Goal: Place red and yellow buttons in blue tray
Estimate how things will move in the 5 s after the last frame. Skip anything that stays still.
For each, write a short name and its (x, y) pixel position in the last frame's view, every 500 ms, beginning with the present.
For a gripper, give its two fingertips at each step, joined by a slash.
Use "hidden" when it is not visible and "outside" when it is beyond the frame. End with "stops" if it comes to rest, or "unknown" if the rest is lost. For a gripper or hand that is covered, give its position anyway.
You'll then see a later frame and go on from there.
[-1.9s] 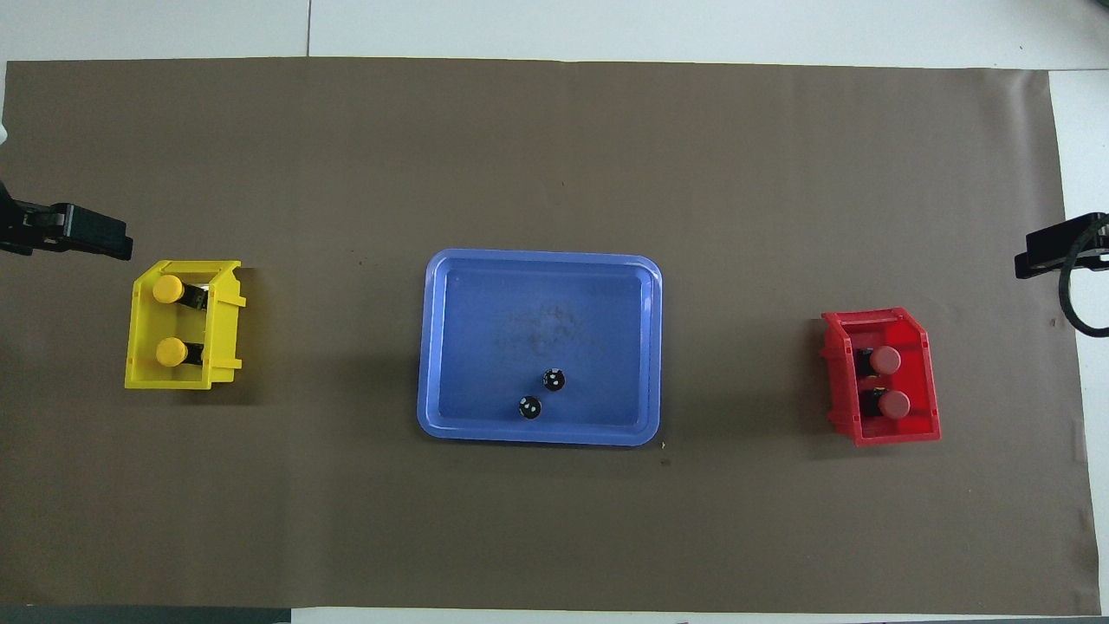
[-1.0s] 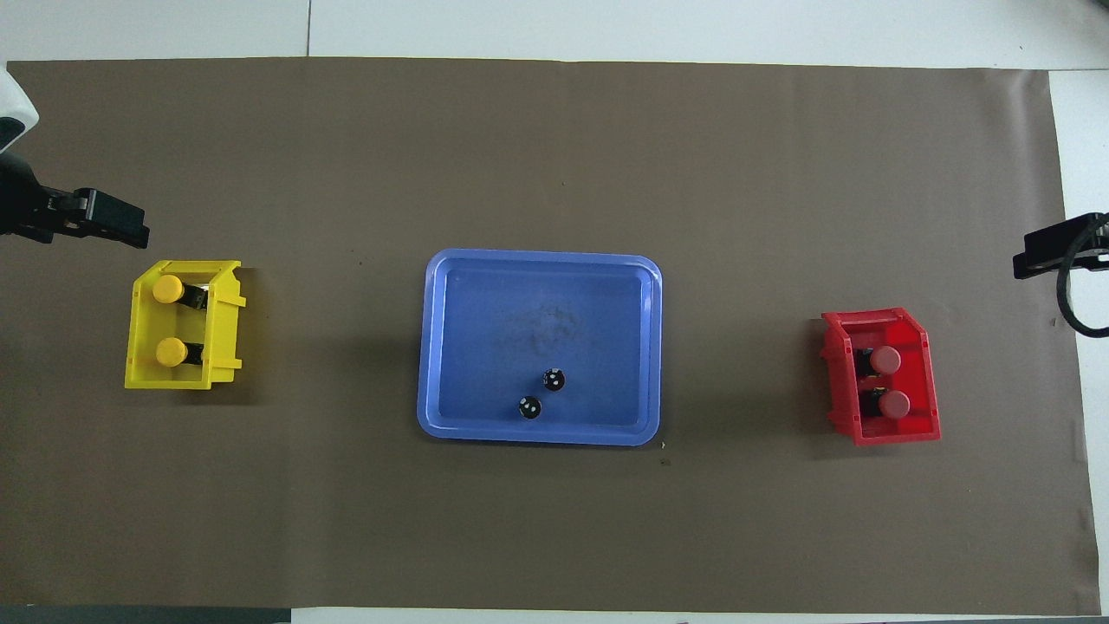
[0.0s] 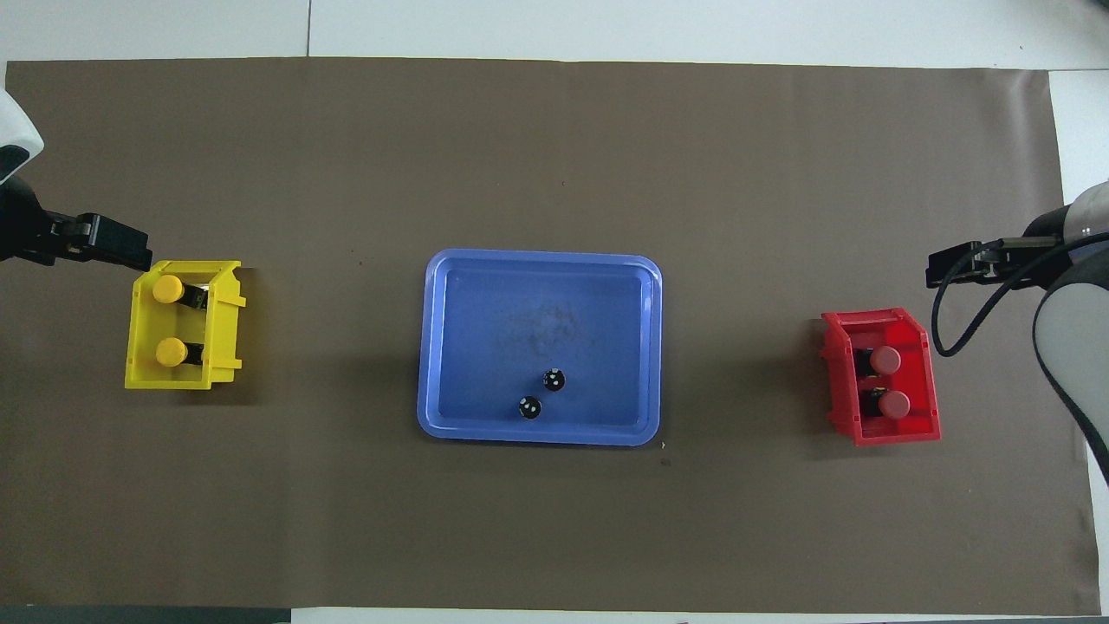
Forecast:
red push button: (879, 361) (879, 361) (879, 361) (879, 361) (879, 361) (879, 361) (890, 349) (877, 314) (802, 281) hidden hidden
robot's left gripper: (140, 259)/(49, 254) (135, 260)/(44, 256) (130, 269)/(40, 267) (131, 275)/(43, 273) (127, 274)/(38, 274) (127, 274)/(38, 273) (118, 263)/(29, 261) (138, 283)/(66, 280) (174, 287)/(113, 284) (183, 281)/(136, 280) (193, 279)/(147, 279)
robot's right gripper: (1016, 277)/(935, 276) (918, 317)/(864, 319) (911, 331)/(863, 335) (913, 341)/(868, 346) (907, 350)/(865, 355) (899, 355)/(869, 359) (910, 342)/(881, 348) (937, 306)/(904, 314) (764, 269)/(728, 271) (606, 285)/(575, 283) (581, 302)/(552, 300)

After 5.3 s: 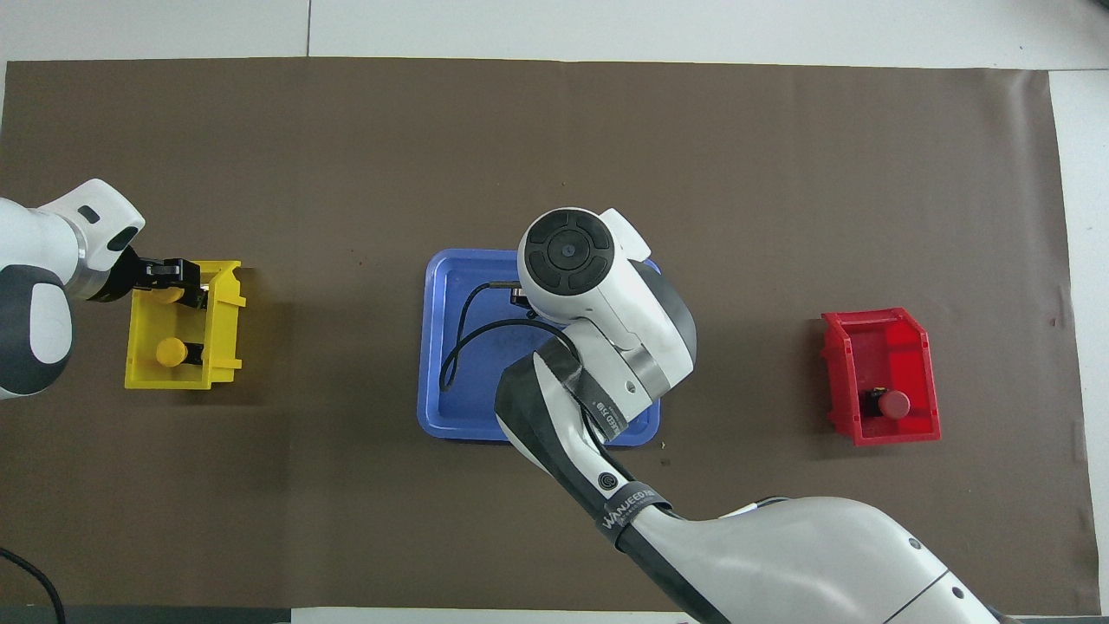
red push button: (887, 404) (887, 404) (887, 404) (887, 404) (887, 404) (887, 404) (887, 404) (887, 404) (887, 404) (901, 381) (814, 326)
yellow push button: (178, 291) (178, 291) (179, 293) (213, 281) (365, 291) (478, 316) (506, 320) stops
robot's left gripper: (192, 279)/(146, 281) (193, 278)/(148, 281) (186, 278)/(156, 280) (167, 263)/(134, 266) (395, 270)/(363, 279) (495, 304)/(466, 312) (516, 303)/(490, 312) (524, 300)/(489, 313) (440, 267)/(385, 287) (271, 255)/(203, 267) (192, 284)/(128, 290)
robot's right gripper: (584, 306)/(556, 304) (600, 298)/(543, 293) (688, 247)/(614, 238) (874, 265)/(794, 266) (979, 354)/(907, 359) (937, 372)/(885, 375) (919, 386)/(873, 389) (910, 389)/(869, 393) (899, 395)/(870, 400) (915, 383)/(887, 387) (836, 300)/(803, 304)

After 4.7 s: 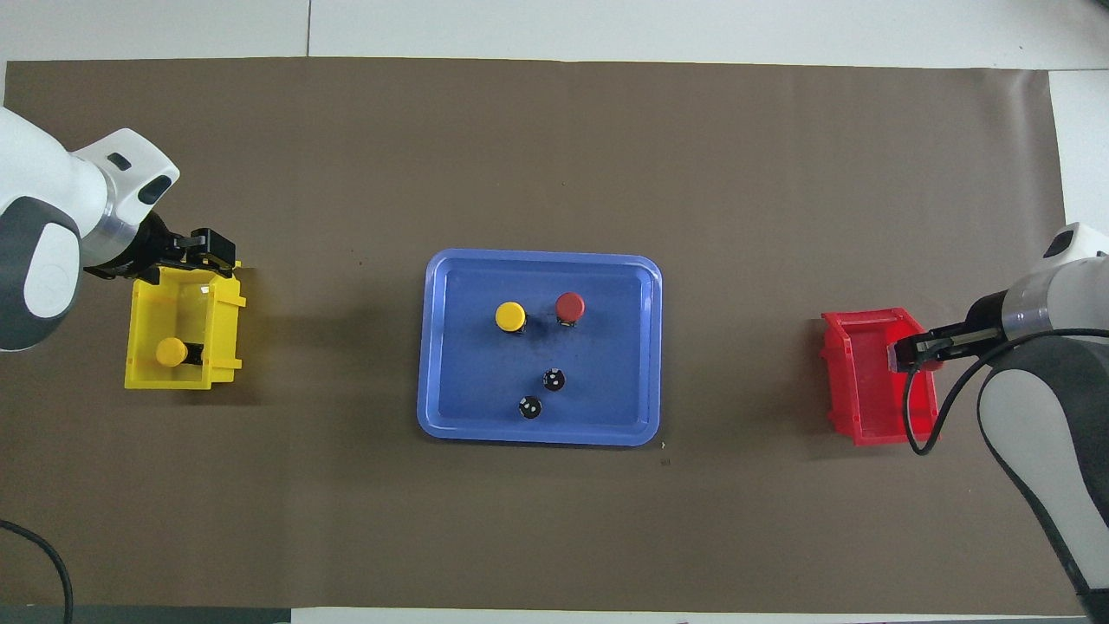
red push button: (915, 357) (736, 307) (648, 302) (623, 310) stops
yellow push button: (178, 352) (178, 352) (178, 352) (178, 352) (178, 352) (177, 349) (172, 324) (276, 293) (393, 309) (458, 318) (459, 319)
robot's left gripper: (223, 268)/(155, 275) (185, 299)/(130, 305) (189, 323)/(143, 326) (183, 332)/(138, 336) (188, 341)/(145, 345) (188, 347)/(150, 350) (162, 320)/(131, 323) (319, 286)/(286, 294) (458, 309)/(429, 314) (467, 312)/(440, 317) (469, 312)/(435, 319)
robot's right gripper: (932, 346)/(901, 351) (721, 298)/(689, 299) (665, 285)/(636, 285) (634, 298)/(606, 297) (641, 305)/(613, 304) (655, 307)/(606, 305) (680, 279)/(618, 274) (832, 241)/(746, 227) (1042, 251)/(944, 236) outside/(1067, 280) outside/(1051, 285)

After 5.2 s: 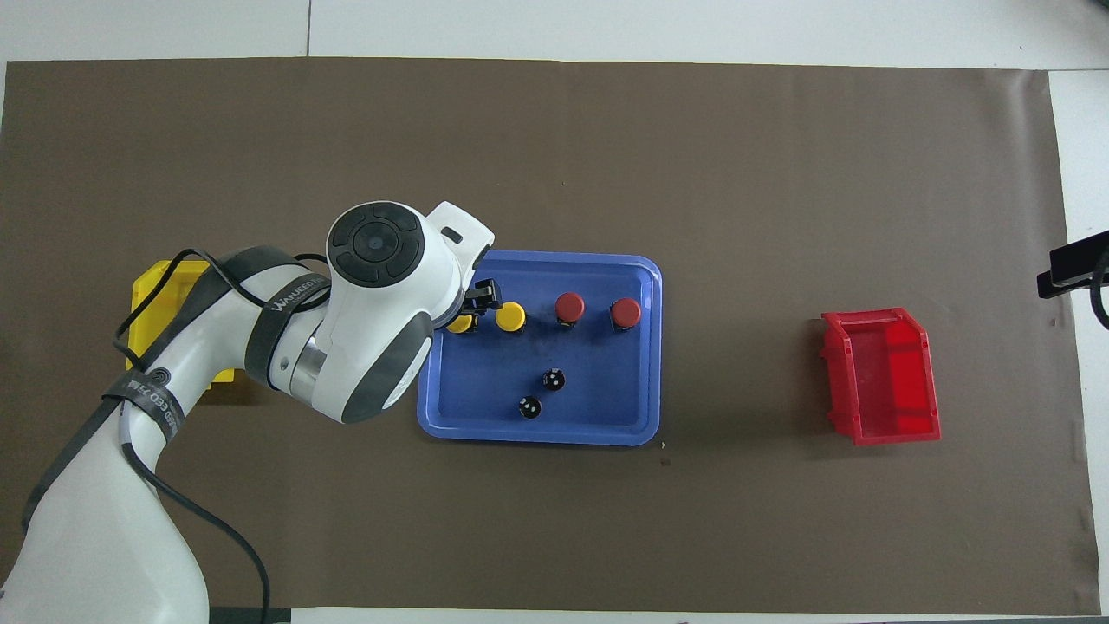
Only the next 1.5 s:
robot's left gripper: (476, 307)/(421, 316) (357, 285)/(277, 289) (134, 263)/(43, 266) (99, 252)/(7, 249)

